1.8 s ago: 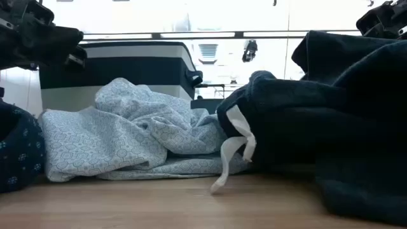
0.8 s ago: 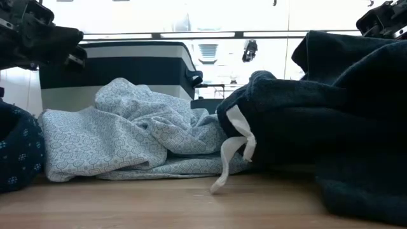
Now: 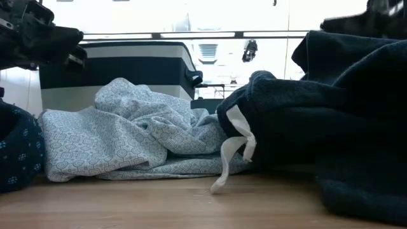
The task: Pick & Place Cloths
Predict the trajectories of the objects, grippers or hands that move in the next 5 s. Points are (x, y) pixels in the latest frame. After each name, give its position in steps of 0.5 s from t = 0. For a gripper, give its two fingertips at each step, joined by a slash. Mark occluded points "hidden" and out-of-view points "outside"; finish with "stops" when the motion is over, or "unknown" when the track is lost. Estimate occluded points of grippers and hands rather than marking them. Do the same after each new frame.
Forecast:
navy shorts with white drawstring: (337, 124) (337, 124) (337, 124) (336, 131) (335, 139) (334, 146) (315, 104) (231, 55) (186, 28) (188, 17) (191, 6)
robot's right gripper: (324, 21)/(321, 24) (324, 12)/(320, 19) outside/(312, 7) outside/(291, 13) (304, 101)/(280, 105) (298, 156)/(295, 155) (256, 19)/(256, 19) outside outside outside outside

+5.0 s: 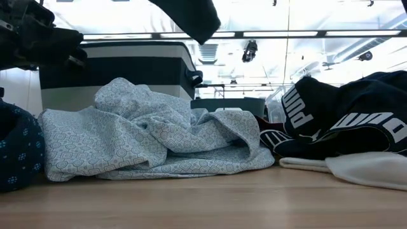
navy shorts with white drawstring: (191, 6) (174, 17) (150, 22) (159, 46) (162, 50) (173, 22) (240, 22) (259, 46) (267, 65) (242, 69) (270, 52)
robot's right gripper: outside outside outside (158, 13)/(158, 13) (158, 19)/(159, 20) outside outside (264, 18)/(265, 18) (263, 36)/(264, 36) (230, 38)/(230, 38) (274, 18)/(274, 18)

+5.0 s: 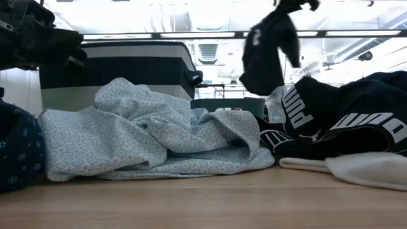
navy shorts with white drawstring: (270, 52) (299, 71) (305, 92) (309, 112) (311, 118) (312, 121) (313, 123) (313, 123) (313, 123) hidden (313, 123)
black Puma boxer briefs: (345, 118) (345, 118) (345, 118) (345, 118) (345, 118) (345, 118) (345, 118) (346, 124) (344, 124) (323, 100) (296, 69)
robot's right gripper: (274, 18)/(274, 18) (295, 29)/(296, 29) (291, 64)/(292, 65) (291, 77)/(299, 77) (281, 63)/(293, 71) (291, 52)/(292, 64) (324, 75)/(315, 86) (340, 135)/(332, 136) (327, 126)/(326, 126) (282, 47)/(282, 47) outside

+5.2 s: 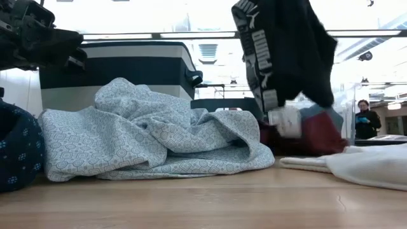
black Puma boxer briefs: (285, 54) (295, 31) (303, 56) (309, 86) (316, 99) (316, 105) stops
robot's right gripper: outside outside (287, 5)/(287, 5) (299, 52)/(299, 52) (308, 83)/(309, 83) (301, 82)/(303, 78) (278, 73)/(283, 69) (277, 73)/(276, 74) (268, 98)/(271, 95) (273, 120)/(278, 116) (287, 136)/(290, 134)

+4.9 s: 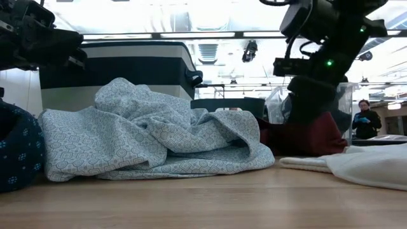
maroon cloth: (301, 137) (301, 137) (301, 137) (301, 137) (301, 137) (302, 137) (303, 137) (304, 136) (298, 111) (288, 69) (288, 49)
robot's right gripper: (286, 133)/(289, 130) (291, 132)/(291, 133) (270, 89)/(270, 89) (258, 87)/(259, 89) (249, 83)/(261, 89) (248, 119)/(261, 117) (249, 133)/(265, 125) (261, 154)/(266, 150) (255, 101)/(255, 101) (262, 35)/(262, 35) outside

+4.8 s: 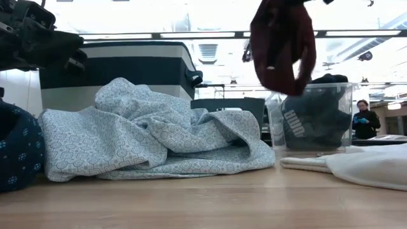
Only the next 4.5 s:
black Puma boxer briefs: (316, 107) (316, 107) (315, 108) (313, 117) (313, 120) (314, 115) stops
maroon cloth: (282, 45) (296, 57) (310, 69) (315, 94) (312, 87) stops
robot's right gripper: (277, 7)/(277, 7) outside (303, 45)/(303, 45) (307, 104)/(308, 104) (293, 88)/(295, 88) (286, 75)/(295, 73) (278, 69)/(285, 71) (265, 21)/(267, 32) (255, 1)/(253, 9) outside

